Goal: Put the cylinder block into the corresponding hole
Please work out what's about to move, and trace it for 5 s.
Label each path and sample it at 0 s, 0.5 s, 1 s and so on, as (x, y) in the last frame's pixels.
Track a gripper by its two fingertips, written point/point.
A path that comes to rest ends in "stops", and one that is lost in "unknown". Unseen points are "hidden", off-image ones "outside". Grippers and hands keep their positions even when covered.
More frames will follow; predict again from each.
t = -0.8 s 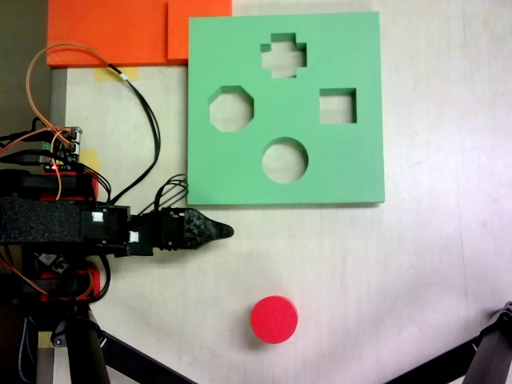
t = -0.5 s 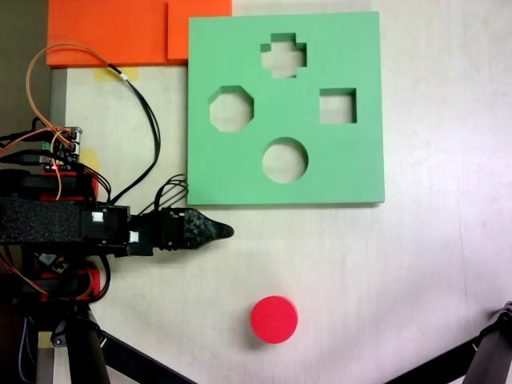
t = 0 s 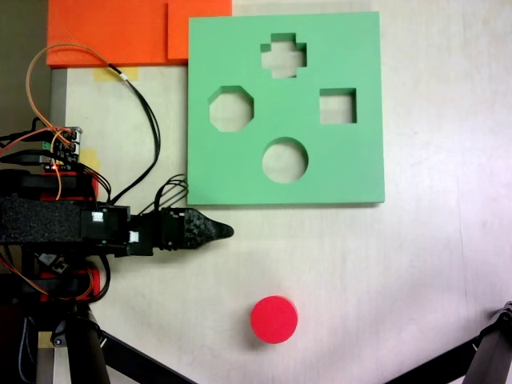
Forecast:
red cylinder block: (274, 319) (274, 319) (274, 319) (274, 319) (276, 319) (282, 319) (289, 315) (288, 305) (282, 279) (285, 228) (287, 176)
black robot gripper: (232, 231)/(233, 232) (230, 224)/(234, 259) (246, 242)/(228, 288) (263, 261)/(223, 317) (280, 278)/(226, 342) (302, 289)/(258, 349) (315, 294)/(282, 348) (310, 287)/(284, 339) (301, 260)/(281, 313) (297, 205)/(291, 259) (293, 151)/(301, 204)

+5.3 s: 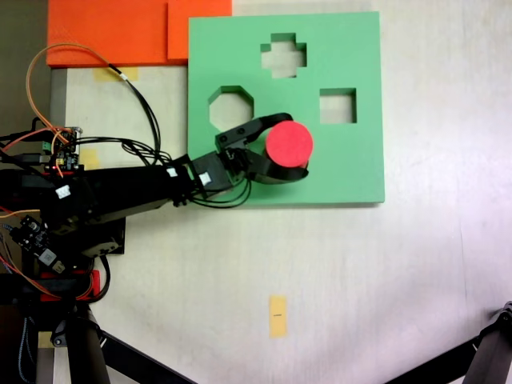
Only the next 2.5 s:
red cylinder block: (289, 145) (287, 149) (285, 154) stops
black robot gripper: (290, 118)/(307, 172) (291, 121)/(305, 181) (292, 124)/(303, 190) (279, 151)/(287, 204) (256, 194)/(261, 220) (234, 236)/(234, 237)

